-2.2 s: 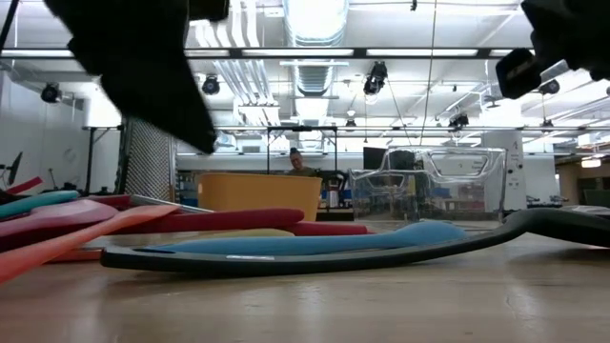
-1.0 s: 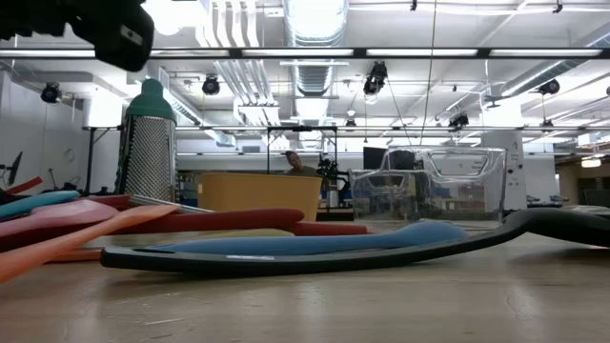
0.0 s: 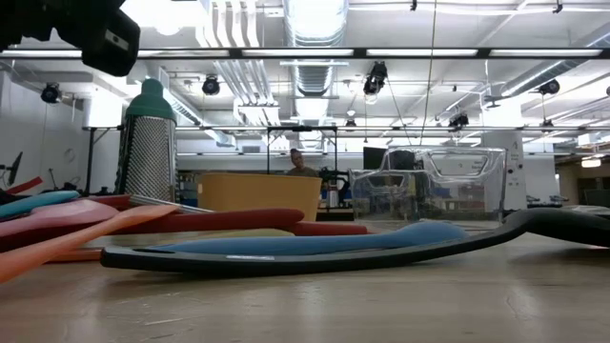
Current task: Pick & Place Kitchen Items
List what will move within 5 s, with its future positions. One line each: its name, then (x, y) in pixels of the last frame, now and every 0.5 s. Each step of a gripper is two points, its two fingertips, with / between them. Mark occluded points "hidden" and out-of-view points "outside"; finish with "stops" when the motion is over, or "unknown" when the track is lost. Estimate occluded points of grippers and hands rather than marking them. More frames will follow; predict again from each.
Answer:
robot's left gripper: outside outside outside (123, 2)/outside (123, 2)/outside (123, 3)/outside (122, 5)/outside (121, 20)/outside (121, 19)/outside (121, 18)/outside (122, 10)/outside

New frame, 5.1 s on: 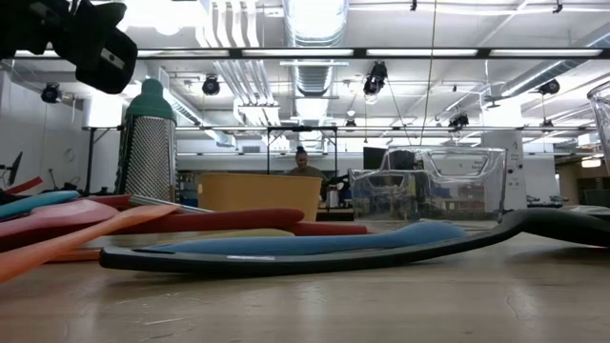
black serving spoon: (374, 251) (374, 251) (373, 251) (369, 252) (369, 252) (364, 252) (346, 256) (344, 256) stops
clear plastic bin: (605, 133) (605, 133) (604, 141) (601, 155) (600, 156) (598, 158) (597, 155) (601, 135) (605, 114) (605, 114) (600, 131)

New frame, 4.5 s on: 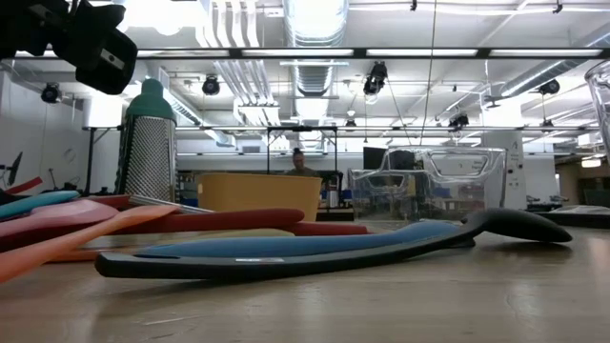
clear plastic bin: (605, 114) (600, 131) (600, 141) (599, 150) (599, 155) stops
tan wooden utensil: hidden hidden hidden hidden hidden (583, 48) (434, 50) (394, 118) (396, 163) (396, 203) (396, 219)
robot's left gripper: (122, 9)/outside (122, 9)/outside (122, 10)/outside (122, 10)/outside (122, 10)/outside (122, 10)/outside (122, 11)/outside (121, 14)/outside (121, 14)/outside (124, 12)/outside (146, 63)/(113, 45)
robot's right gripper: outside outside outside outside outside outside (454, 54)/(456, 55) (405, 122)/(407, 122) (402, 172)/(404, 172) (400, 172)/(411, 173) (403, 110)/(412, 119)

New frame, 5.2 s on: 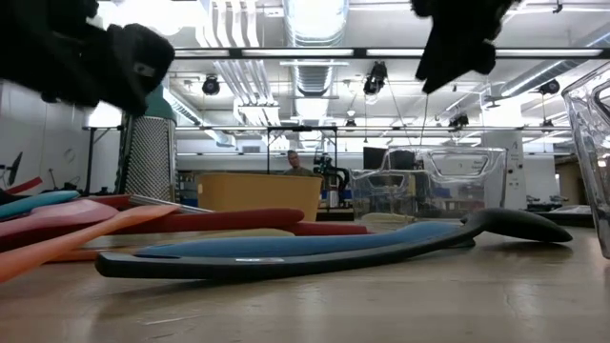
black serving spoon: (341, 257) (341, 257) (350, 256) (396, 251) (446, 244) stops
orange silicone spatula: (62, 245) (62, 245) (76, 251) (146, 255) (182, 186) (224, 71) (287, 21) (291, 9) (279, 3) (265, 4) (262, 7)
robot's left gripper: (143, 116)/(99, 110) (125, 197)/(65, 216) (141, 229)/(91, 256) (126, 234)/(119, 238) (134, 180)/(127, 184) (220, 79)/(216, 80) (319, 23)/(318, 21) outside outside outside outside
robot's right gripper: (416, 81)/(423, 92) (425, 63)/(428, 73) (424, 68)/(426, 73) (430, 85)/(431, 88) (430, 74)/(432, 79) (462, 49)/(460, 60) (500, 18)/(497, 23) (498, 11)/(498, 11) outside outside outside

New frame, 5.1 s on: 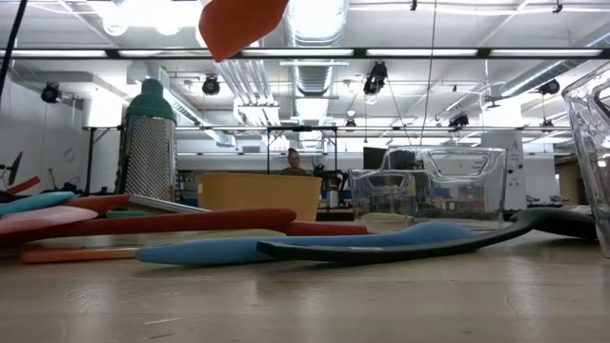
orange silicone spatula: (262, 8) (260, 8) (277, 5) hidden hidden hidden hidden hidden hidden hidden hidden
robot's left gripper: outside outside outside outside outside outside outside outside (211, 39)/(187, 19) (75, 148)/(23, 150) (27, 186)/outside

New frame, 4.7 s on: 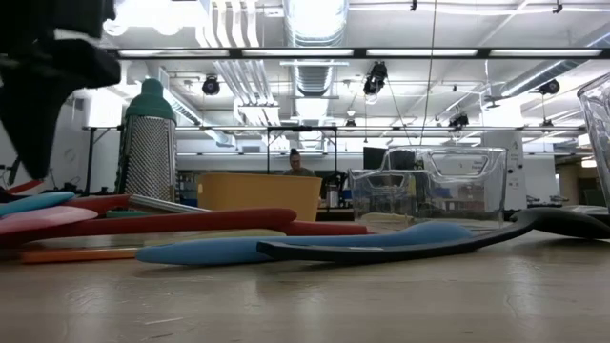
pink silicone spatula: (21, 222) (21, 222) (21, 222) (21, 223) (20, 226) (43, 235) (84, 246) (106, 254) (111, 254) (112, 254) (125, 248)
robot's left gripper: (40, 175)/outside (41, 169)/outside (25, 169)/outside (28, 218)/outside (38, 227)/outside (51, 231)/(9, 245) (71, 225)/(36, 239) (75, 221)/(74, 221) (95, 203)/(79, 209) (120, 223)/(70, 246) (97, 245)/(87, 249)

